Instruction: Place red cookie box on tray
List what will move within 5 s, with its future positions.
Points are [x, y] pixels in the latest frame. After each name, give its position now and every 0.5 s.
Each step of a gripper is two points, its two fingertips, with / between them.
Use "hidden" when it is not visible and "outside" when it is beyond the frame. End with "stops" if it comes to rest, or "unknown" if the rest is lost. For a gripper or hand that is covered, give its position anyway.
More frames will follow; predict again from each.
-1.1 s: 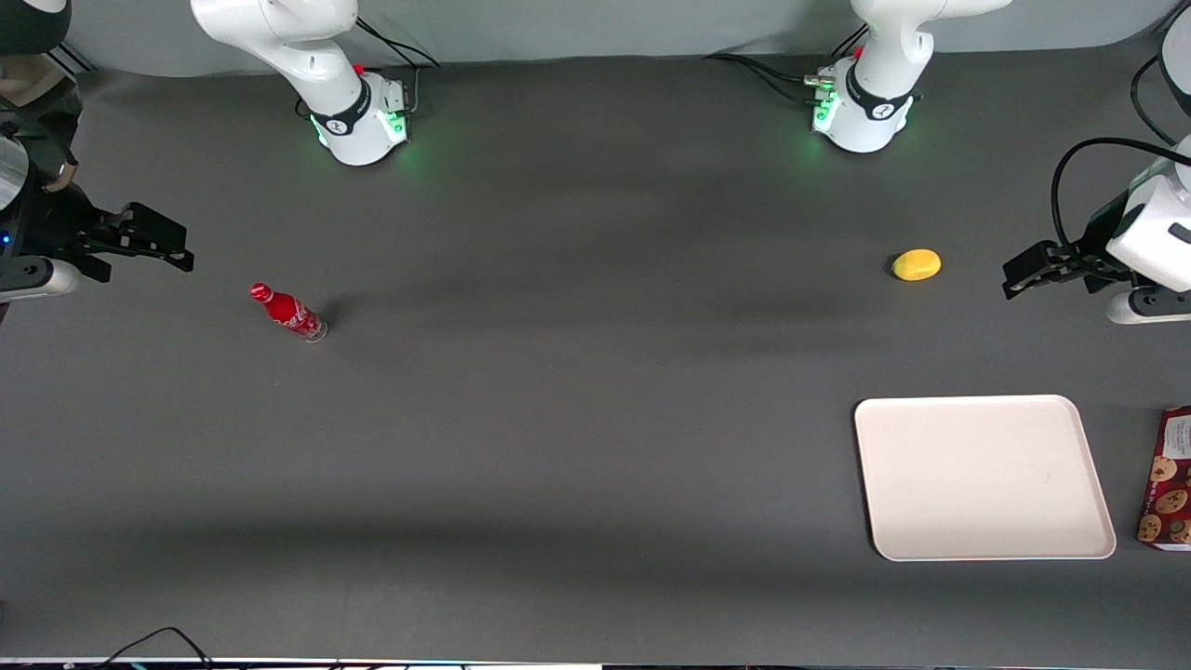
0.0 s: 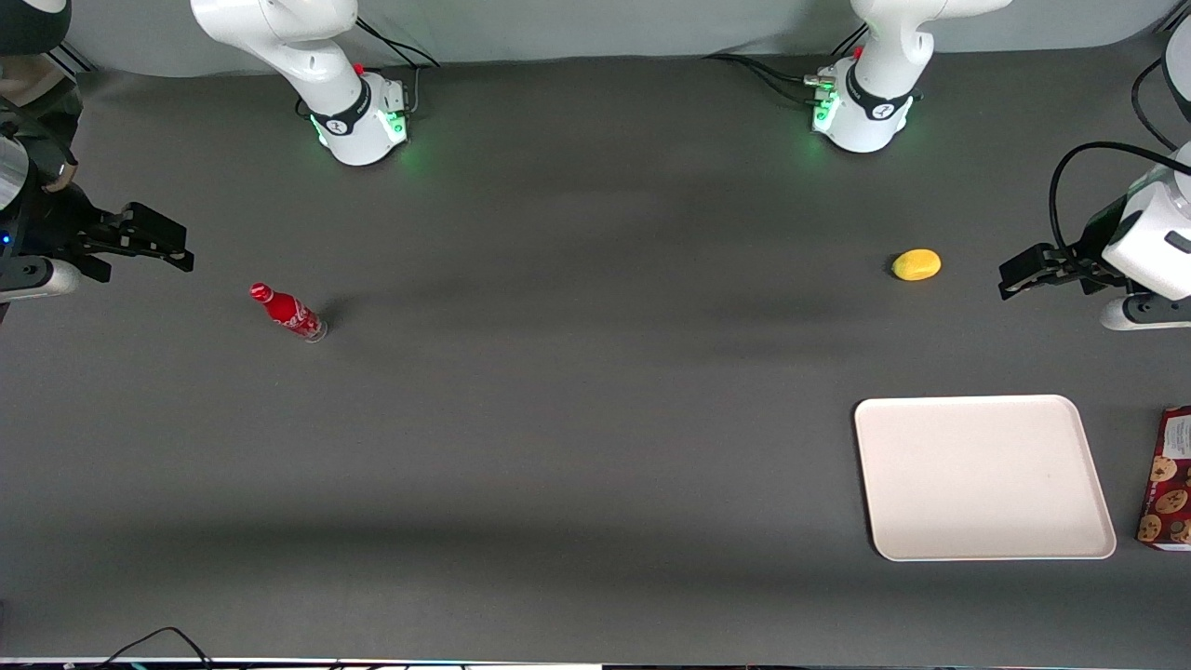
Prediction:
gripper: [1005, 295]/[1080, 290] [1006, 292]/[1081, 287] [1060, 297]/[1137, 294] outside outside outside [1168, 457]/outside [1145, 454]/outside [1153, 461]/outside [1170, 471]/[1179, 476] outside

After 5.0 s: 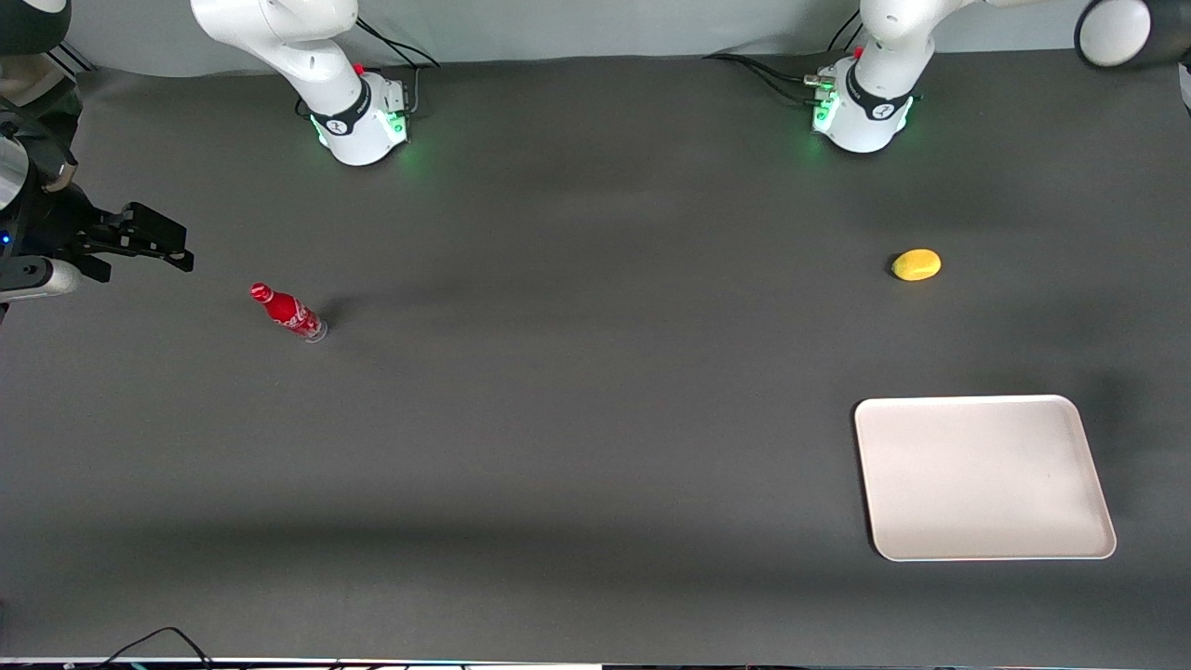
red cookie box: hidden [1189, 331] [1186, 338] [1169, 402] [1103, 444] [1093, 451] [1084, 458] stops
gripper: outside outside outside [1159, 399]/[1169, 399] [1089, 441]/[1097, 442] [1080, 452]/[1088, 453] [1065, 459]/[1073, 460] [1054, 463]/[1087, 464] [1054, 466]/[1110, 468] [1162, 428]/outside [1121, 305]/outside

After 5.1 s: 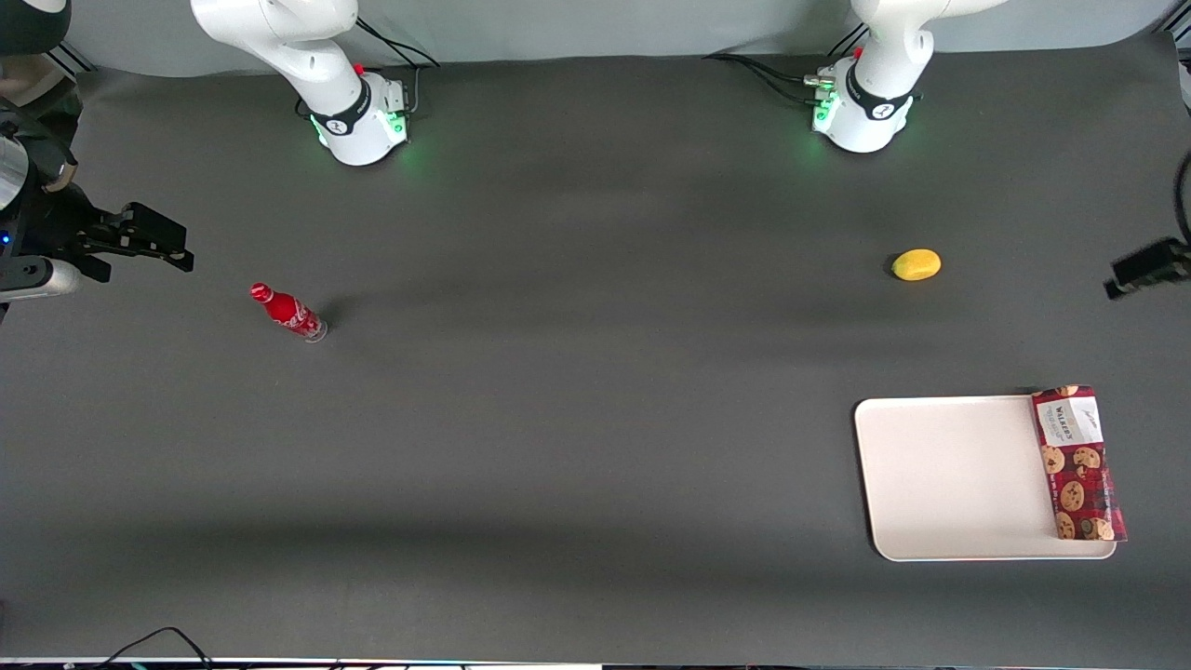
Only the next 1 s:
gripper: [1109, 294]/[1189, 290] [1052, 279]/[1129, 275] [1043, 269]/[1122, 262]

